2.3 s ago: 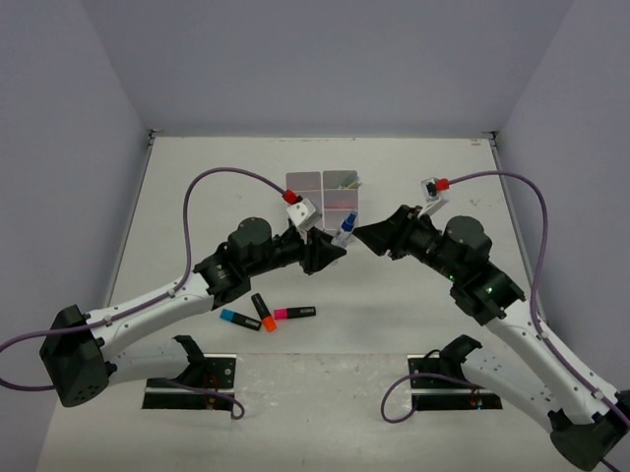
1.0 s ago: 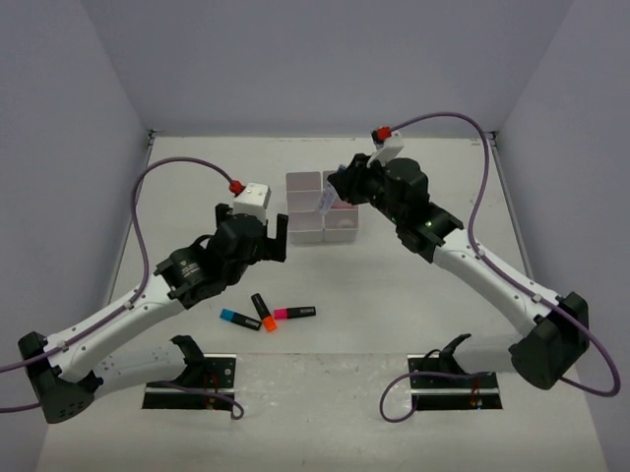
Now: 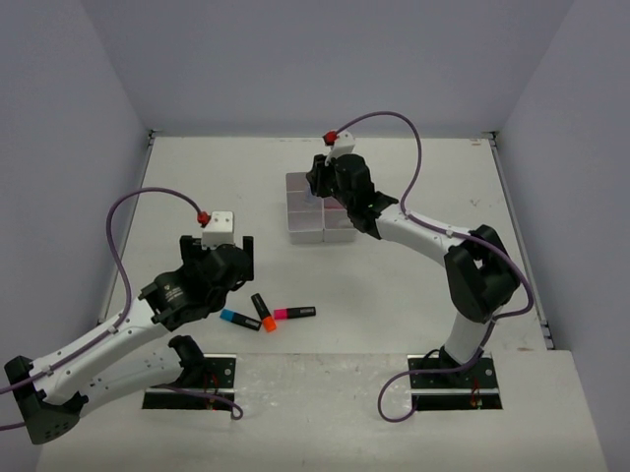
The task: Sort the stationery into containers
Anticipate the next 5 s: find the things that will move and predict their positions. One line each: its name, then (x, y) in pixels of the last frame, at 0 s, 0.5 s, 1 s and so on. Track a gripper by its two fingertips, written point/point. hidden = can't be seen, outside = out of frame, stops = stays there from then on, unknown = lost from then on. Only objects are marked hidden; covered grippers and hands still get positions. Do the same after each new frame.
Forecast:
clear spray bottle with blue cap: (313, 190) (299, 204) (299, 204) (299, 204) (299, 204) (299, 204) (299, 204) (299, 204) (299, 204) hidden (299, 204)
pink-capped black highlighter: (294, 313) (294, 313) (294, 313) hidden hidden hidden hidden hidden hidden hidden (305, 226)
robot's left gripper: (203, 255)/(242, 255) (198, 257)/(237, 253) (182, 256)/(221, 247) (185, 255)/(225, 248) (186, 254)/(226, 248) (189, 254)/(229, 248) (191, 254)/(231, 249) (194, 253)/(234, 250) (196, 252)/(235, 250) (179, 258)/(218, 249) (172, 259)/(211, 248)
robot's right gripper: (307, 175)/(316, 173) (296, 198)/(315, 189) (294, 323)/(304, 298) (296, 323)/(303, 302) (302, 297)/(303, 292) (307, 218)/(309, 212) (299, 215)/(300, 210) (301, 219)/(303, 213) (302, 224)/(304, 213) (276, 244)/(283, 233) (266, 322)/(288, 306)

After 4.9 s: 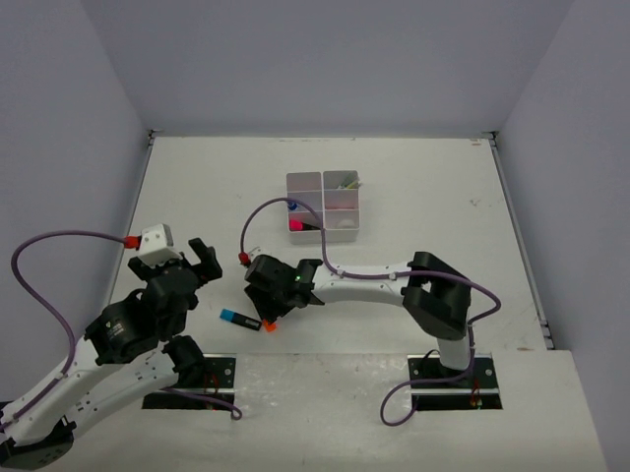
orange-capped black highlighter: (264, 312) (264, 312) (267, 310) (265, 307) hidden hidden hidden hidden hidden hidden (306, 224)
robot's left gripper: (172, 259)/(211, 248) (174, 259)/(212, 248) (176, 258)/(215, 248) (177, 258)/(216, 249) (178, 257)/(216, 248) (180, 255)/(219, 247) (182, 254)/(221, 247) (182, 254)/(221, 247) (183, 254)/(221, 246) (203, 271)/(239, 257) (225, 320)/(248, 296)
robot's right gripper: (267, 315)/(283, 302) (257, 324)/(285, 305) (265, 318)/(278, 310) (264, 310)/(270, 304) (291, 267)/(296, 259) (301, 217)/(302, 208) (304, 225)/(304, 216) (304, 223)/(304, 215) (304, 231)/(303, 200) (306, 228)/(307, 191) (313, 206)/(339, 181)

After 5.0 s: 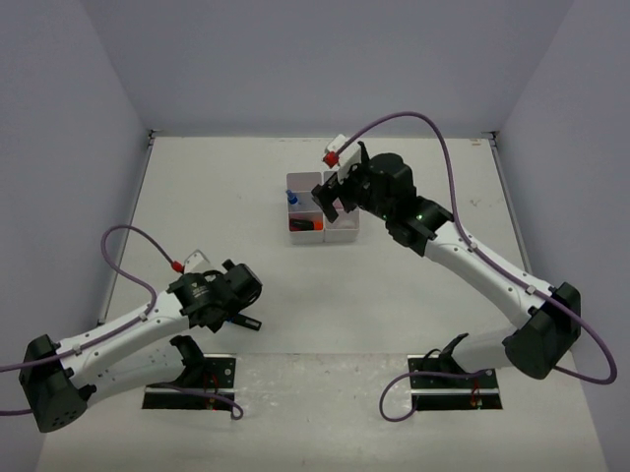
blue-capped black highlighter: (240, 320) (237, 324) (250, 310) (291, 285) (294, 280) (302, 262) hidden (311, 208) (310, 212) (308, 218) (305, 219)
robot's left gripper: (222, 315)/(248, 291) (233, 328)/(244, 317) (246, 314)/(252, 309) (290, 282)/(296, 283) (293, 277)/(298, 280) (283, 270)/(306, 281) (259, 262)/(287, 273) (232, 259)/(263, 269) (231, 259)/(263, 270) (230, 260)/(261, 270) (227, 258)/(258, 267)
robot's right gripper: (313, 198)/(340, 169) (316, 222)/(344, 206) (292, 242)/(305, 228) (275, 254)/(289, 251) (285, 261)/(295, 259) (296, 253)/(299, 253) (306, 184)/(310, 182) (305, 188)/(308, 186) (304, 197)/(307, 195) (306, 208)/(312, 204) (303, 215)/(318, 205)

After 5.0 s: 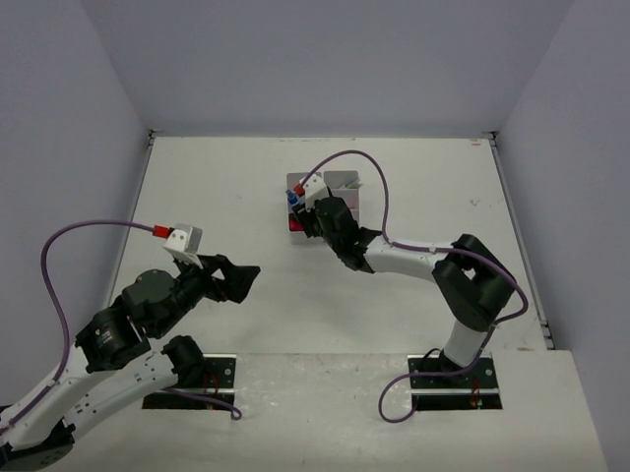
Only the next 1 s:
robot's left gripper: (226, 258)/(258, 267) (206, 251)/(244, 244) (198, 240)/(233, 228)
robot's right gripper: (303, 215)/(318, 205) (365, 199)/(404, 197) (430, 242)/(467, 246)

